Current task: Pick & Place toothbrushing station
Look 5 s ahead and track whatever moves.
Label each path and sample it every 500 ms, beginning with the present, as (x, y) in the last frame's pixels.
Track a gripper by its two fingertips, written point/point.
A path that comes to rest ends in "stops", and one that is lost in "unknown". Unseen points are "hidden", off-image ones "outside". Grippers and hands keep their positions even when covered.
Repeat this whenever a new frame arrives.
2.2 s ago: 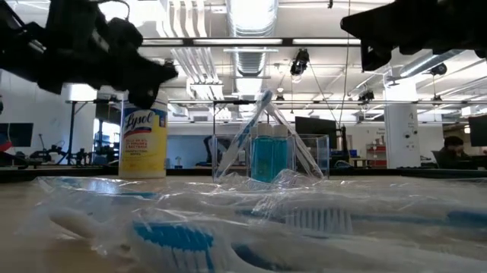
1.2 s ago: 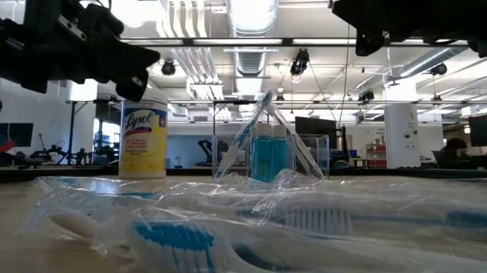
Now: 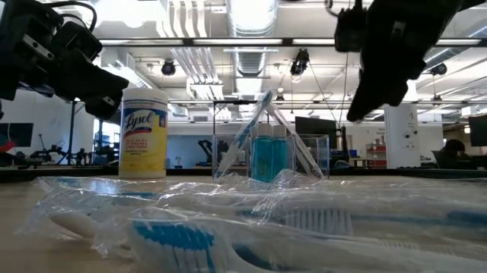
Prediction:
wrapped gray and white toothbrush: (352, 186) (352, 186) (352, 186) (340, 159) (321, 115) (302, 11) (301, 64) (299, 101) (297, 113) (295, 125) (294, 133)
robot's left gripper: (126, 79)/(125, 78) (126, 79)/(125, 77) (126, 79)/(125, 77) (126, 79)/(125, 78) (125, 81)/(125, 80) (125, 81)/(124, 80) (126, 82)/(124, 81) (127, 86)/(126, 86) stops
robot's right gripper: (349, 120)/(350, 122) (324, 178)/(330, 182) (317, 211)/(324, 206) (314, 198)/(315, 197) (273, 95)/(273, 95) outside (291, 52)/(291, 52) (287, 85)/(287, 85) (283, 113)/(284, 113) (284, 116)/(285, 116) (283, 100)/(288, 107)

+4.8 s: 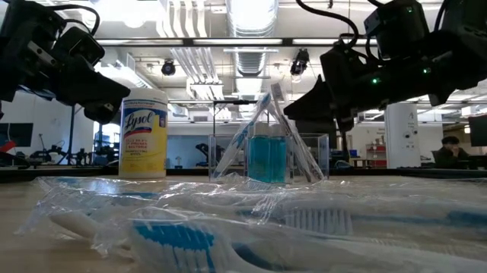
wrapped blue and white toothbrush: (135, 194) (135, 194) (135, 194) (135, 194) (135, 194) (135, 194) (135, 194) (141, 193) (146, 187) (124, 170) (129, 126)
robot's left gripper: (127, 88)/(126, 87) (127, 89)/(126, 87) (127, 107)/(126, 106) (129, 107)/(128, 107) (130, 110)/(129, 109) (130, 111)/(128, 110) (127, 116)/(126, 115) stops
robot's right gripper: (283, 112)/(287, 116) (289, 86)/(294, 94) (304, 50)/(305, 62) (312, 85)/(311, 86) (276, 87)/(276, 88) (157, 40)/(161, 50) (140, 163)/(157, 169) (129, 182)/(148, 187) (146, 197)/(150, 197) (129, 167)/(130, 167) (141, 131)/(142, 131)

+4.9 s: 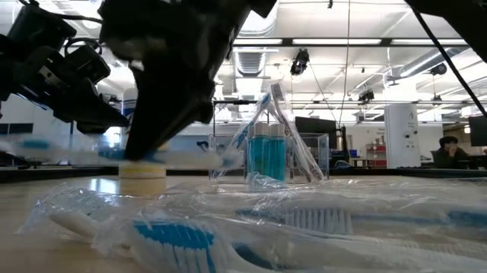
wrapped blue and white toothbrush: (120, 155) (166, 14) hidden hidden (294, 20) (296, 13) (281, 18) (274, 20) (273, 24) (252, 25) (232, 26)
robot's left gripper: (127, 117)/(126, 116) (124, 123)/(122, 122) (125, 121)/(123, 120) (125, 120)/(123, 119) (140, 104)/(139, 104) (179, 60)/(178, 58) (228, 13)/outside (260, 2)/outside outside outside outside
robot's right gripper: (133, 150)/(134, 150) (147, 9)/(148, 11) outside outside outside outside outside (267, 1)/(267, 2) (265, 9)/(265, 10) (264, 13)/(264, 14) (264, 10)/(263, 18)

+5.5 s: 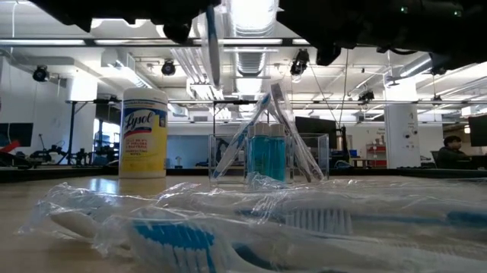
wrapped blue and white toothbrush: (211, 27) (233, 74) (238, 116) (238, 128) (242, 132) stops
robot's left gripper: outside (244, 58)/(244, 57) (251, 109)/(251, 108) (248, 117)/(249, 116) (249, 116)/(253, 109) (213, 54)/(209, 41) (150, 41)/(138, 24) (125, 48)/(125, 47) (120, 68)/(120, 67) (119, 76)/(118, 75) (119, 75)/(118, 74)
robot's right gripper: (279, 4)/(277, 16) (315, 33)/(314, 33) (317, 30)/(317, 30) (317, 30)/(317, 30) (317, 30)/(317, 30) (317, 32)/(317, 32) (317, 32)/(317, 32) (317, 44)/(317, 44) (320, 60)/(320, 60) (323, 98)/(323, 98) (309, 63)/(309, 64)

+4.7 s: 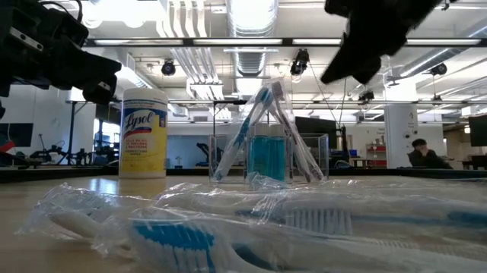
wrapped blue and white toothbrush: (333, 190) (333, 190) (333, 190) (333, 190) (327, 186) (297, 144) (292, 31) (321, 6) (355, 29) (389, 40) (390, 35)
robot's left gripper: (118, 76)/(118, 76) (119, 74)/(118, 73) (119, 74)/(118, 73) (119, 75)/(118, 74) (119, 75)/(118, 75) (119, 75)/(118, 75) (119, 76)/(118, 75) (119, 75)/(118, 74) (127, 79)/(127, 78) (136, 84)/(136, 83) (136, 87)/(135, 87)
robot's right gripper: (321, 82)/(321, 82) (286, 90)/(286, 91) (281, 166)/(282, 164) (284, 186)/(290, 184) (293, 207)/(293, 202) (258, 147)/(258, 147) outside outside outside outside outside

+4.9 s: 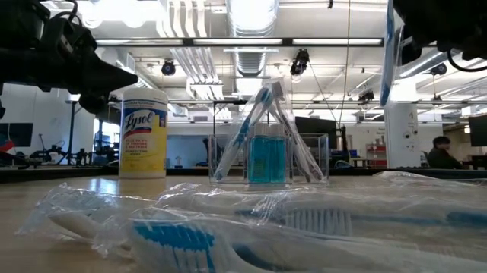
wrapped blue and white toothbrush: (390, 38) (389, 26) (399, 35) (406, 42) (400, 36) (375, 21) (327, 17) (302, 23) (293, 27) (289, 27) (285, 25)
robot's left gripper: (136, 87)/(135, 87) (135, 91)/(134, 91) (134, 92)/(134, 92) (134, 93)/(134, 92) (144, 31)/(143, 30) (202, 6)/(200, 1) (256, 10)/outside (282, 13)/outside (289, 16)/outside (290, 9)/outside (289, 13)/outside
robot's right gripper: outside outside (405, 0)/(405, 0) (410, 14)/(409, 14) (403, 3)/(403, 3) outside outside outside outside outside outside

